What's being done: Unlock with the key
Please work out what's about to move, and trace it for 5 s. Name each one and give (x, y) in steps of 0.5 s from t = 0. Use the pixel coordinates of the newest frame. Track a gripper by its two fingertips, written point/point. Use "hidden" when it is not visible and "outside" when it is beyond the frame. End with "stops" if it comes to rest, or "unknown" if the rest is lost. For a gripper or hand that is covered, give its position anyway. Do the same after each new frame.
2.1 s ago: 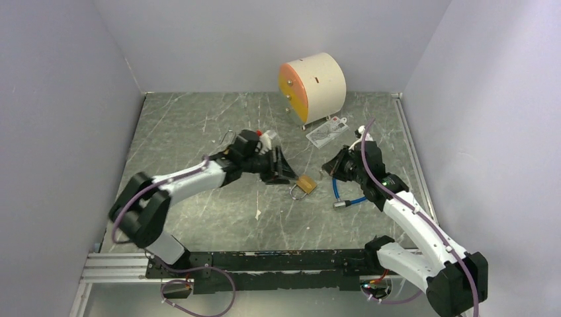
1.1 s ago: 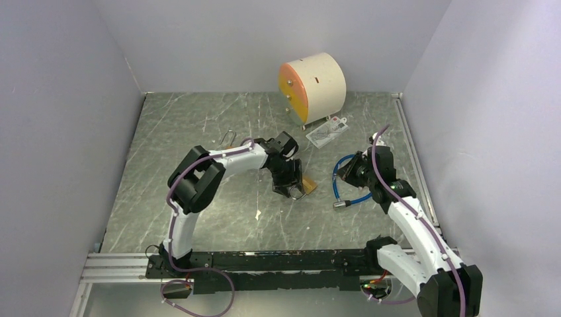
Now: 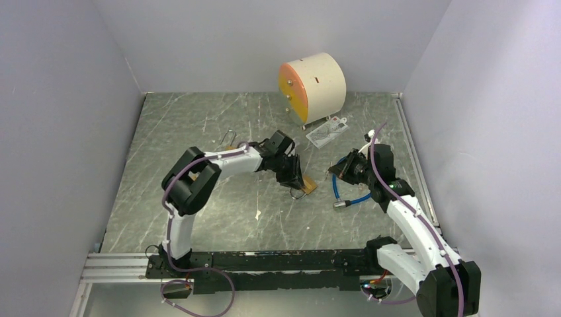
large brass padlock: (303, 187) (296, 184) (278, 179) (274, 178) (274, 176) (269, 176) (264, 177) hidden hidden (262, 182) (261, 183)
silver padlock keys on ring: (328, 173) (323, 172) (318, 171) (317, 172) stops
robot's left gripper: (299, 188)/(304, 187) (284, 191)/(292, 188) (268, 175)/(279, 172) (266, 171)/(279, 167) (267, 170)/(276, 167) (272, 166)/(272, 166) (268, 168)/(268, 168) (267, 175)/(267, 175) (257, 184)/(266, 183) (249, 181)/(271, 170) (247, 187)/(261, 177)
robot's right gripper: (331, 169)/(331, 169) (324, 166)/(324, 166) (322, 166)/(322, 166) (320, 167)/(320, 167) stops

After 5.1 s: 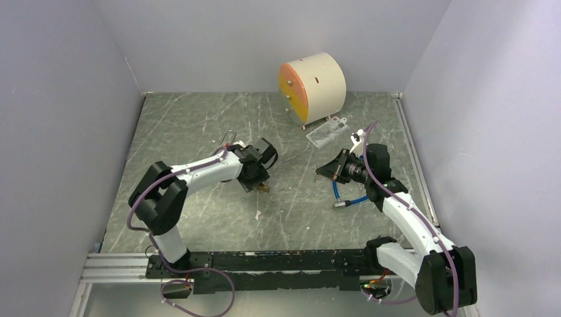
large brass padlock: (261, 184) (268, 182) hidden hidden (273, 144) (277, 132) stops
silver padlock keys on ring: (315, 175) (315, 175) (315, 175) (315, 175) (300, 170) (293, 169) (293, 166) (291, 162) (289, 159) stops
robot's left gripper: (252, 187)/(262, 181) (267, 182)/(270, 182) (271, 180)/(279, 181) (270, 185)/(274, 185) (273, 166)/(276, 165) (283, 141)/(284, 139) (277, 140)/(277, 138) stops
robot's right gripper: (318, 170)/(318, 170) (318, 170)/(318, 170) (318, 170)/(318, 170) (318, 171)/(318, 171) (307, 169)/(307, 169) (292, 164)/(292, 164) (292, 158)/(292, 158) (291, 154)/(291, 154) (289, 152)/(289, 152) stops

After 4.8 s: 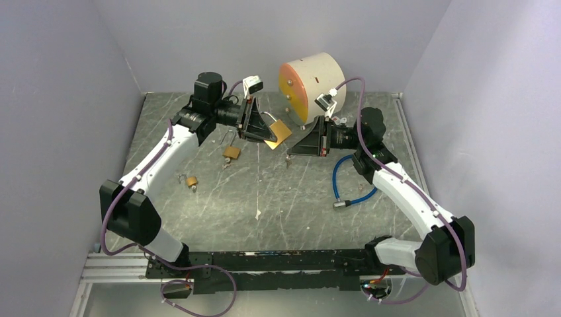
large brass padlock: (275, 130) (275, 132) (274, 135) (273, 133) (272, 134) (272, 130) (272, 125) (272, 118) (273, 116) (273, 114) (274, 111)
silver padlock keys on ring: (288, 158) (287, 157) (287, 157) (284, 155) (283, 152) (283, 148) (283, 145) (284, 141) (286, 135) (288, 128) (290, 126)
robot's left gripper: (277, 141)/(277, 139) (275, 145)/(275, 144) (276, 146)/(276, 144) (275, 144)/(276, 142) (275, 144)/(275, 143) (275, 140)/(275, 139) (276, 137)/(276, 137) (276, 127)/(277, 129) (278, 126)/(278, 125) (278, 123)/(279, 122) (281, 119)/(281, 118)
robot's right gripper: (287, 151)/(287, 151) (286, 153)/(286, 153) (285, 153)/(285, 153) (283, 151)/(283, 151) (282, 146)/(282, 146) (280, 140)/(280, 140) (280, 140)/(280, 140) (280, 131)/(280, 131) (307, 115)/(298, 122) (301, 122)/(300, 122) (294, 125)/(293, 126)

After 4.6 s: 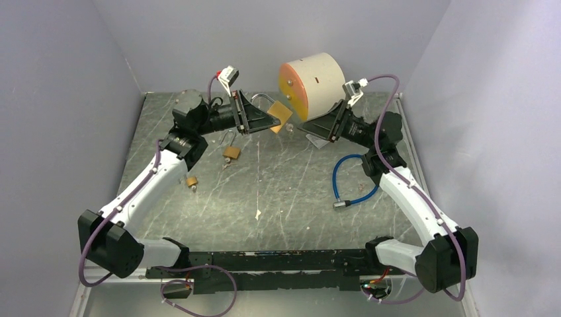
large brass padlock: (273, 113) (274, 111) (273, 108) (274, 110) (274, 112) (271, 110) (270, 117) (270, 126) (271, 126) (269, 137) (268, 153)
silver padlock keys on ring: (289, 127) (290, 125) (289, 122) (289, 125) (290, 129) (288, 129) (282, 139) (281, 146) (282, 145) (282, 154) (282, 168)
robot's left gripper: (279, 121)/(280, 120) (281, 119)/(281, 118) (279, 116)/(280, 115) (278, 115)/(279, 114) (281, 119)/(281, 118) (277, 119)/(277, 119) (274, 124)/(275, 126) (276, 135)/(275, 136) (277, 135)/(276, 136) (266, 130)/(272, 134) (240, 137)/(255, 133)
robot's right gripper: (298, 124)/(298, 125) (293, 125)/(293, 126) (290, 121)/(290, 121) (288, 116)/(288, 117) (290, 123)/(290, 123) (282, 127)/(282, 127) (296, 122)/(292, 133) (284, 125)/(289, 120) (274, 128)/(274, 127) (279, 134)/(280, 134) (281, 156)/(282, 155)

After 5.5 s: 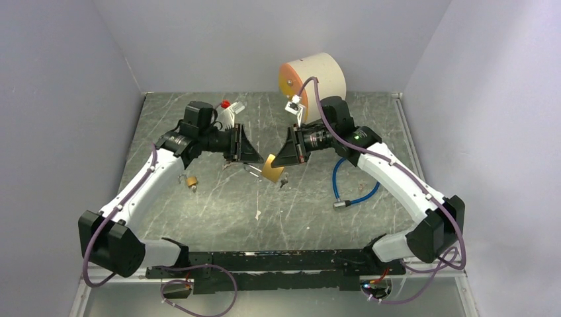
large brass padlock: (267, 169) (257, 181) (242, 183) (235, 181) stops
silver padlock keys on ring: (283, 182) (273, 185) (257, 184) (249, 184) stops
blue cable lock: (356, 180) (356, 180) (356, 180) (356, 180) (356, 180) (356, 180) (356, 180) (352, 181) (340, 181) (316, 183) (292, 185)
small cable lock keys: (362, 187) (362, 187) hidden hidden (362, 187) (362, 187) (362, 186) (353, 186) (331, 186) (304, 188) (283, 187)
robot's left gripper: (261, 160)/(263, 160) (220, 159)/(233, 156) (199, 164)/(215, 158) (198, 160)/(217, 154) (197, 152)/(218, 145) (214, 147)/(232, 141) (248, 160)/(261, 159) (251, 167)/(264, 167) (247, 170)/(261, 169) (234, 169)/(250, 168) (240, 184)/(253, 181)
robot's right gripper: (272, 164)/(273, 163) (263, 171)/(265, 171) (243, 183)/(245, 184) (235, 169)/(244, 172) (279, 155)/(293, 157) (361, 175)/(373, 184) (360, 182)/(365, 187) (361, 181)/(364, 183) (336, 180)/(339, 181) (289, 184)/(292, 184) (281, 175)/(284, 176)

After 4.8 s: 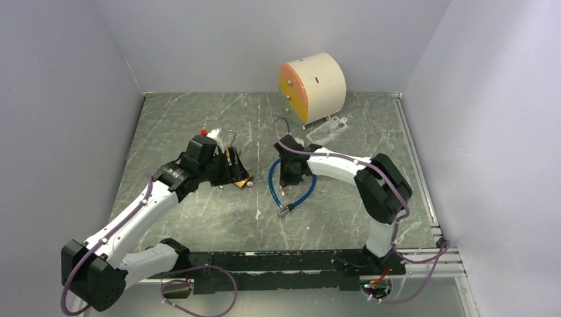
small cable lock keys: (283, 190) (282, 181) (283, 181) (284, 183) (283, 180) (270, 164) (262, 162) (260, 162) (262, 158) (268, 151) (271, 149)
robot's left gripper: (233, 178)/(248, 175) (256, 182)/(266, 179) (250, 183)/(262, 179) (248, 186)/(260, 181) (246, 184)/(259, 179) (250, 163)/(264, 153) (255, 162)/(262, 156) (260, 160)/(261, 159) (261, 153)/(262, 153) (269, 137)/(269, 137) (272, 135)/(272, 135)
robot's right gripper: (282, 183)/(285, 183) (280, 172)/(280, 172) (281, 178)/(285, 178) (279, 176)/(283, 175) (283, 176)/(283, 176) (272, 159)/(272, 159) (264, 161)/(264, 161) (260, 164)/(260, 164) (254, 163)/(266, 154) (275, 142)/(279, 132) (273, 143)/(273, 139)

